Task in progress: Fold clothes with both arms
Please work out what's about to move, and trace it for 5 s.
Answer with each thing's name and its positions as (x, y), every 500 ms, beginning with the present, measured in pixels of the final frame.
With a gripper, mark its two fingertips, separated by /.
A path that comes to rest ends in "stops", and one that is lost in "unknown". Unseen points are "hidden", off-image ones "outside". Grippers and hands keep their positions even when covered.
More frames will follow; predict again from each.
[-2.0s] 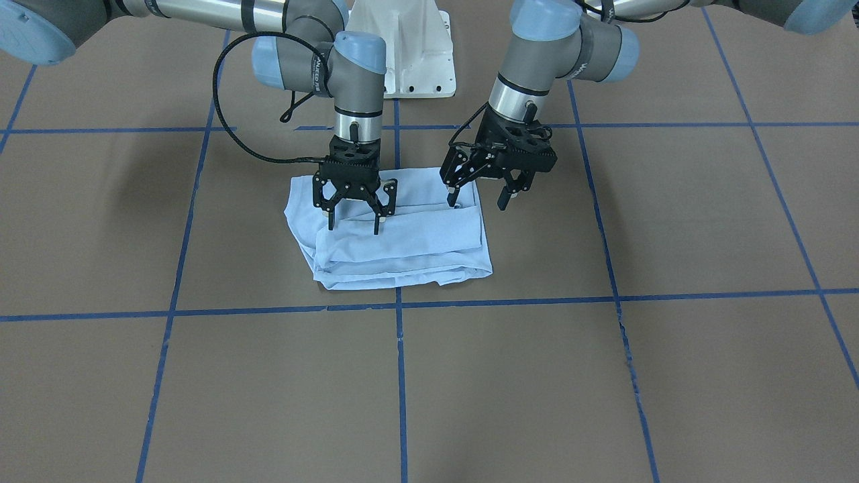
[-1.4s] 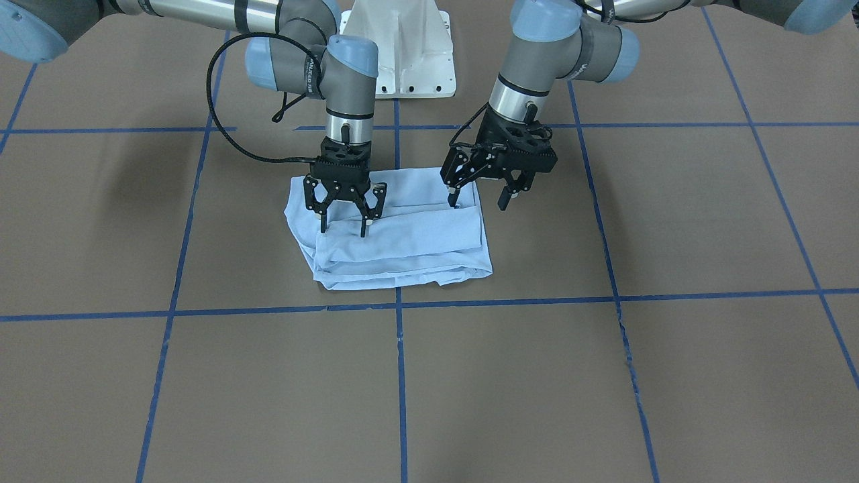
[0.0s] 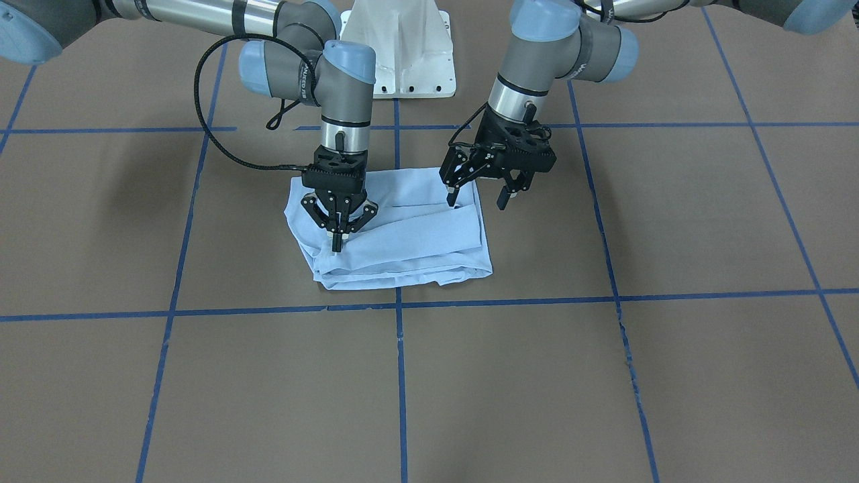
robot's left gripper: (498, 208)/(452, 204) (498, 208)/(452, 204) (500, 217)/(455, 215) (479, 231)/(440, 230) (459, 221)/(431, 220) (457, 215)/(429, 214) (460, 216)/(432, 215) (462, 217)/(435, 216) (453, 219)/(445, 218) (456, 226)/(455, 226) (474, 264)/(473, 264)
robot's right gripper: (339, 250)/(338, 250) (331, 289)/(331, 289) (355, 296)/(321, 290) (370, 283)/(315, 277) (362, 282)/(308, 276) stops

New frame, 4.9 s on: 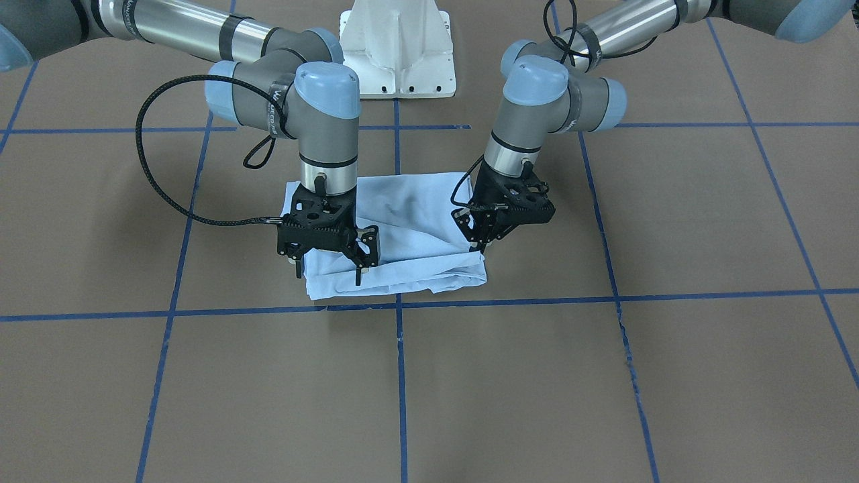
light blue garment: (388, 235) (397, 247) (400, 251) (400, 252) (400, 252) (400, 252) (400, 252) (400, 253) (401, 253) stops
robot's left gripper: (475, 256)/(474, 256) (476, 300)/(475, 300) (496, 305)/(473, 306) (530, 292)/(481, 286) stops
robot's right gripper: (357, 283)/(303, 276) (358, 282)/(304, 276) (370, 268)/(317, 263) (389, 238)/(342, 235) (383, 235)/(348, 233) (381, 236)/(349, 233) (378, 237)/(355, 235) (367, 242)/(367, 242) (348, 268)/(348, 268) (322, 300)/(322, 300) (340, 320)/(311, 315)

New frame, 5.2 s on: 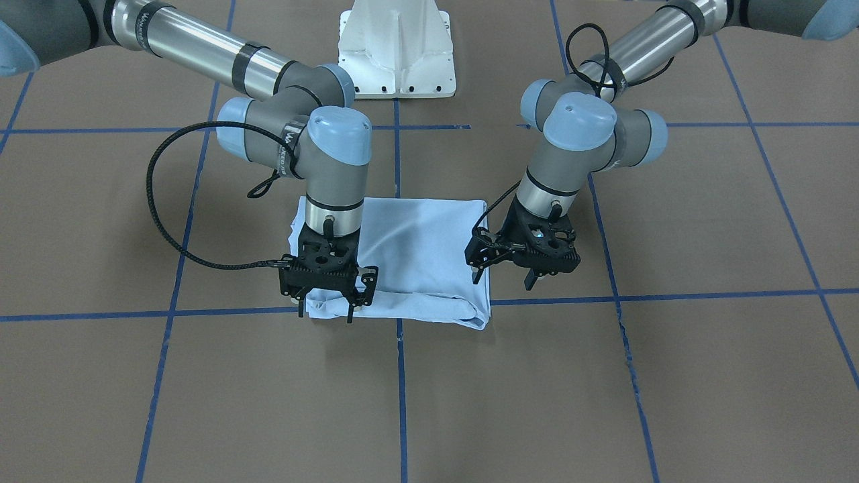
robot's left gripper: (523, 286)/(475, 280) (491, 280)/(445, 276) (482, 297)/(436, 295) (510, 331)/(462, 332) (520, 337)/(469, 337) (586, 287)/(528, 277) (754, 231)/(687, 216) outside/(853, 175) outside outside outside
robot's right gripper: (347, 320)/(305, 316) (342, 321)/(283, 319) (340, 321)/(280, 319) (329, 315)/(270, 313) (326, 308)/(268, 309) (244, 300)/(181, 306) (51, 272)/outside outside outside outside outside

